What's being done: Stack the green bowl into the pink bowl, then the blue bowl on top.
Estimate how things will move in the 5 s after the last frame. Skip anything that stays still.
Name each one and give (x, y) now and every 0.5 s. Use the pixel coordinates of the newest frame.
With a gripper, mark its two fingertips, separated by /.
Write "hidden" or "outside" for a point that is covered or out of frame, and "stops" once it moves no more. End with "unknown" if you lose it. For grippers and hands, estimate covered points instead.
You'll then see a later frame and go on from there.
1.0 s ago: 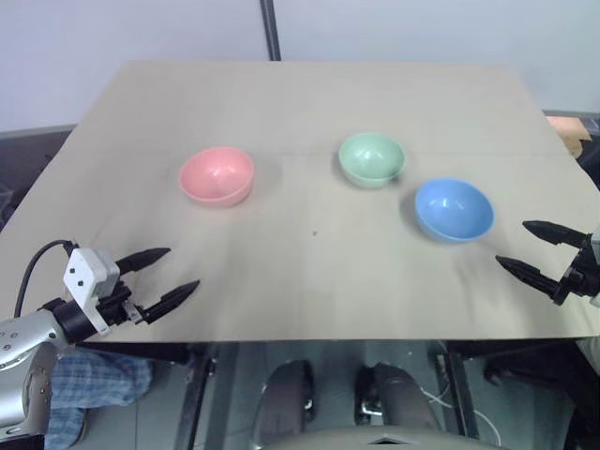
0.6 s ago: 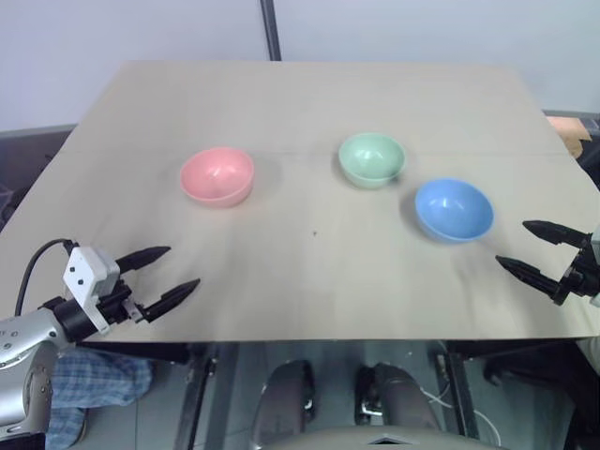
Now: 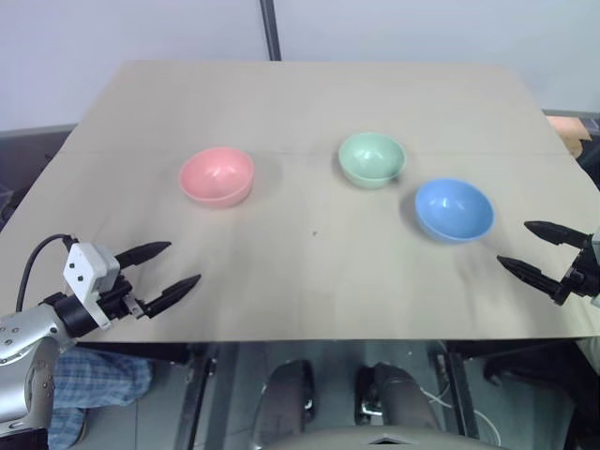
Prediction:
pink bowl: (217, 176) (217, 176) (217, 176) (217, 176) (241, 181) (276, 190) (293, 199) (309, 208) (316, 212) stops
left gripper: (172, 243)/(201, 275) (176, 211)/(209, 243) (207, 172)/(232, 208) (210, 179)/(232, 216) (238, 192)/(252, 217) (272, 203)/(279, 220) (279, 192)/(284, 220) (287, 181)/(290, 221) (242, 172)/(255, 210) (195, 160)/(216, 195) (188, 161)/(209, 195)
right gripper: (524, 223)/(497, 257) (517, 215)/(493, 251) (520, 201)/(494, 241) (517, 199)/(488, 244) (517, 199)/(487, 245) (515, 197)/(485, 242) (509, 196)/(480, 240) (502, 194)/(474, 237) (470, 170)/(442, 208) (408, 157)/(389, 190) (373, 162)/(362, 184)

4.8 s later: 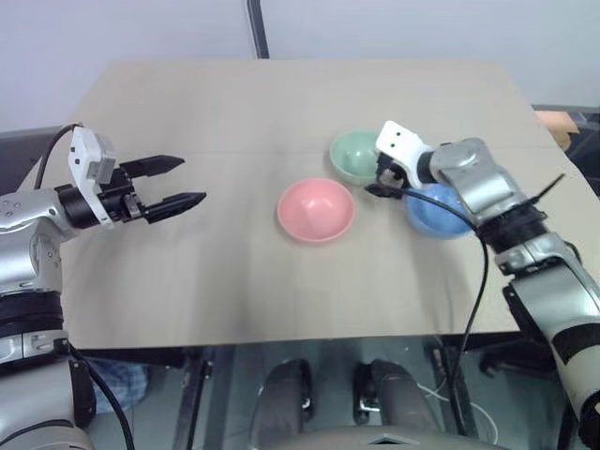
pink bowl: (316, 212) (314, 210) (311, 211) (314, 205) (320, 195) (328, 206) (321, 210) (310, 212) stops
green bowl: (363, 159) (375, 154) (350, 126) (335, 138) (325, 177) (332, 197) (324, 202) (311, 203) stops
blue bowl: (445, 207) (445, 207) (445, 207) (445, 207) (445, 207) (445, 207) (446, 207) (459, 205) (431, 159) (340, 166) (327, 179)
left gripper: (185, 160)/(206, 194) (192, 162)/(214, 197) (202, 161)/(223, 196) (211, 160)/(231, 195) (219, 160)/(238, 195) (232, 162)/(244, 201) (242, 161)/(250, 202) (249, 163)/(255, 204) (249, 165)/(254, 206) (251, 166)/(257, 206) (245, 172)/(251, 212)
right gripper: (377, 159)/(364, 188) (367, 167)/(359, 177) (347, 155)/(339, 166) (336, 161)/(327, 176) (331, 180)/(322, 198) (415, 171)/(397, 194) (434, 201)/(415, 227) (440, 224)/(432, 235) (422, 188)/(414, 197) (355, 206)/(350, 217) (391, 192)/(383, 207)

